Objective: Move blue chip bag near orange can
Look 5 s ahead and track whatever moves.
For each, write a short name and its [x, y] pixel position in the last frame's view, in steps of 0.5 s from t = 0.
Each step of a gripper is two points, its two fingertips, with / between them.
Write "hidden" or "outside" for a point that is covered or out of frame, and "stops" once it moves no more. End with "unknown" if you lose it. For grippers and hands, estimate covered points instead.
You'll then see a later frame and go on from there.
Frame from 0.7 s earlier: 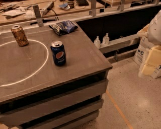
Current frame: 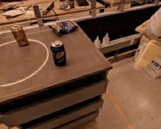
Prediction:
robot gripper: [136, 68]/[136, 29] [123, 55]/[132, 26] [108, 43]/[118, 24] [96, 35]/[106, 24] [94, 36]/[104, 25] [83, 34]/[93, 25] [75, 33]/[85, 24] [69, 33]/[78, 24] [66, 32]/[74, 24] [64, 32]/[72, 24] [64, 33]/[71, 26]

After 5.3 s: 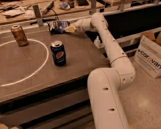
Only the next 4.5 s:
blue chip bag: [59, 27] [58, 26] [56, 25] [50, 26] [44, 29] [40, 34] [38, 37] [36, 40] [37, 44] [37, 44]
robot gripper: [65, 30]/[69, 25] [66, 24]/[67, 22] [62, 18]/[63, 16] [57, 17]/[58, 16] [50, 19]/[51, 18] [46, 23]/[47, 22] [44, 27]/[45, 26] [43, 31]/[46, 27] [42, 38]/[52, 25] [50, 38]/[59, 28]

